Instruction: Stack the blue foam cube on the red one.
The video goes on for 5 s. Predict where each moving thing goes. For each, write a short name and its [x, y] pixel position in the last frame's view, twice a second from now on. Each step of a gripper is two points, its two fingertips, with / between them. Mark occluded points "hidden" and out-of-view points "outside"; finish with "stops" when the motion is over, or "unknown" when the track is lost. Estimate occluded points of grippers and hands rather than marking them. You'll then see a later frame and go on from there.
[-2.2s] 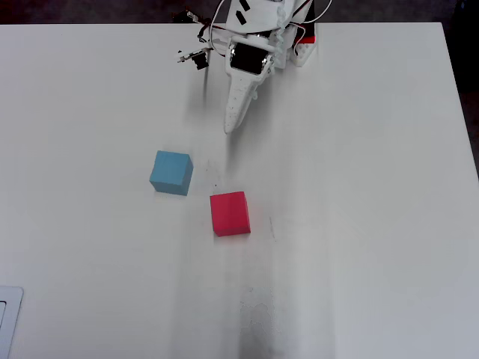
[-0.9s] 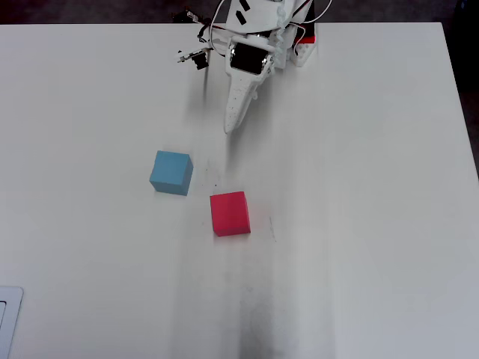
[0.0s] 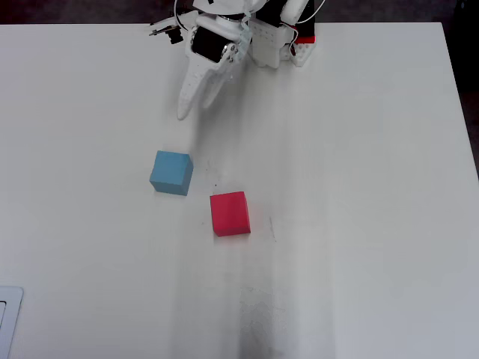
blue foam cube: [171, 173] [171, 173] [171, 173] [171, 173] [171, 174] [173, 174] [185, 171] [197, 173] [212, 194] [215, 196] [218, 198]
white robot gripper: [180, 119]/[205, 108] [148, 144]/[174, 111] [151, 176]/[171, 138] [157, 191]/[174, 152] [161, 191]/[176, 157] [165, 189]/[179, 160] [177, 186]/[193, 158] [189, 188]/[206, 161] [204, 213]/[219, 180] [204, 220]/[221, 182] [204, 226]/[223, 183]

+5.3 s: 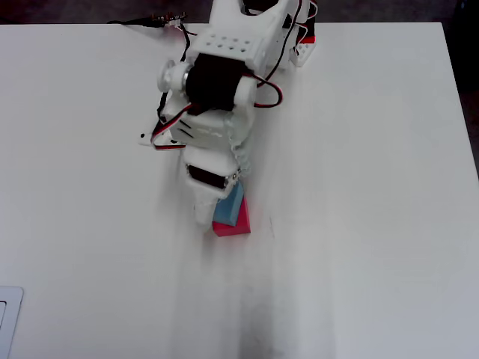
white robot gripper: [204, 230]/[225, 184] [212, 181]/[234, 144] [206, 140]/[227, 118] [210, 124]/[226, 113] [224, 120]/[235, 114] [226, 124]/[235, 118] [222, 128]/[231, 123] [219, 129]/[229, 125] stops

